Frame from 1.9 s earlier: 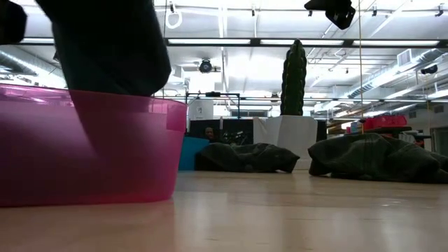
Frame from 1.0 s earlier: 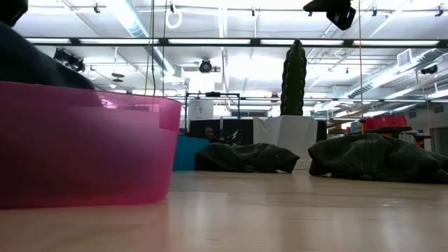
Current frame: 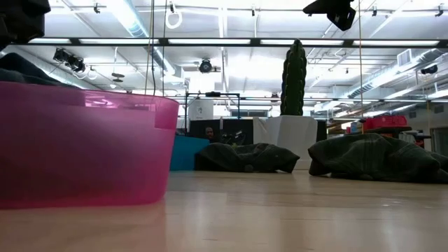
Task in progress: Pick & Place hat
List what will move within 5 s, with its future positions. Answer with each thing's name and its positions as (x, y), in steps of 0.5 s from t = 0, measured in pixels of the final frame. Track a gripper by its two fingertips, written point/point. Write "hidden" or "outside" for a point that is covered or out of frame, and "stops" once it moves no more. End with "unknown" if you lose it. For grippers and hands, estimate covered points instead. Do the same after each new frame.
dark teal hat: (43, 119) (42, 110) stops
robot's right gripper: outside/(304, 12) outside/(305, 14) (314, 3)/(312, 24) (340, 38)/(338, 54) (358, 77)/(360, 84) (355, 91)/(355, 98) (351, 110)/(352, 118) (356, 121)/(361, 129) (358, 133)/(362, 142) (356, 139)/(361, 147) (361, 147)/(362, 149)

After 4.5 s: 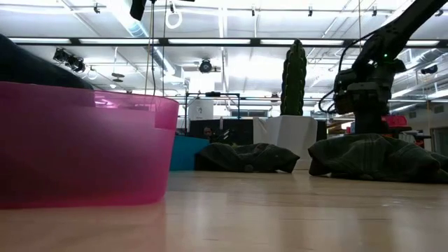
dark green cap: (374, 158) (371, 160) (366, 155) (365, 158) (364, 160) (364, 160) (364, 160) (361, 160) (366, 142) (316, 67) (278, 13)
robot's left gripper: outside outside (194, 1)/outside (194, 1)/outside (194, 1)/outside (194, 1)/outside (194, 1)/outside (194, 1)/outside (194, 1)/outside (194, 1)/outside outside
robot's right gripper: (356, 139)/(361, 147) (361, 147)/(362, 149) (370, 137)/(370, 137) (367, 133)/(370, 137) (357, 126)/(368, 143) (360, 126)/(370, 143) (355, 129)/(367, 149) (360, 139)/(360, 141) (359, 101)/(359, 101) (346, 28)/(346, 29) outside

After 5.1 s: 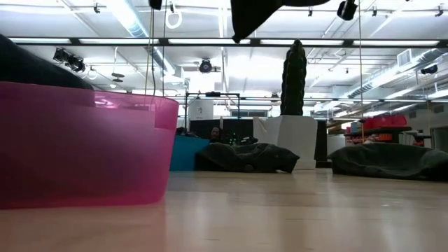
dark green cap: (272, 4) (265, 3) (258, 2) (253, 1) hidden hidden (164, 26) (161, 60) (154, 100) (150, 116) (155, 127)
robot's left gripper: outside outside outside outside outside outside outside (181, 38)/(181, 38) (169, 73)/(169, 73) (166, 95)/(166, 95) (169, 108)/(169, 108)

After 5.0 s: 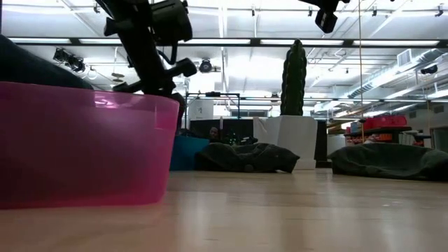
dark green cap: (155, 127) (151, 133) (150, 134) (150, 136) (152, 138) (158, 134) stops
dark gray-green cap: (246, 158) (251, 158) (251, 158) (253, 158) (256, 158) (264, 158) stops
blue plastic bin: (155, 153) (160, 153) (160, 153) (162, 153) (165, 153) (170, 153) stops
robot's left gripper: (169, 108)/(169, 108) (167, 119)/(167, 119) (162, 124)/(162, 124) (161, 129)/(161, 129) (164, 140)/(165, 140) (166, 136)/(180, 131) (166, 128)/(189, 118) (157, 112)/(181, 100) (138, 92)/(161, 78) (170, 53)/(183, 31) (172, 51)/(184, 29)
robot's right gripper: outside outside outside outside/(298, 1) outside/(298, 1) outside/(301, 11) outside/(301, 16) (310, 19)/(310, 35) (322, 48)/(327, 60) (358, 89)/(367, 93) (357, 112)/(368, 114)

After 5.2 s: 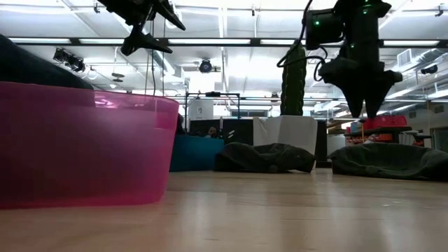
dark green cap: (392, 162) (392, 162) (391, 162) (387, 160) (349, 135) (299, 92) (269, 69) (249, 65) (241, 60) (241, 55) (243, 49)
robot's left gripper: (172, 51)/(184, 29) (172, 52)/(184, 30) (174, 50)/(186, 28) (173, 51)/(186, 30) (173, 51)/(186, 29) (188, 21)/outside (218, 6)/outside (236, 21)/outside (241, 32)/(245, 5) (254, 30)/(257, 4) (256, 16)/(256, 15)
robot's right gripper: (354, 117)/(370, 119) (364, 151)/(384, 152) (378, 176)/(396, 176) (378, 178)/(379, 178) (351, 112)/(351, 112) (308, 47)/(308, 47) (283, 27)/(283, 27) (266, 22)/(266, 22) (254, 14)/(254, 14) (253, 10)/(253, 10) (255, 3)/(255, 7)

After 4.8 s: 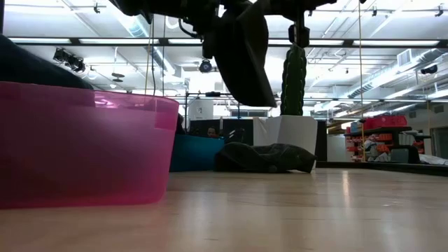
dark green cap: (242, 53) (245, 43) (197, 44) (149, 45) (113, 51) (126, 76) (131, 86) (139, 92) (151, 95) (161, 101) (148, 112)
robot's left gripper: (255, 23)/(256, 11) (251, 6)/(251, 6) outside outside (137, 31)/(137, 31) (151, 58)/(151, 58) (156, 72)/(156, 72) (165, 77)/(165, 77) (168, 86)/(168, 86) (190, 90)/(190, 90) (147, 107)/(147, 107)
robot's right gripper: (254, 11)/(254, 11) outside/(262, 2) outside outside outside outside/(278, 2) outside/(278, 2) outside/(278, 2) outside/(277, 3) outside/(278, 4) outside/(278, 7)

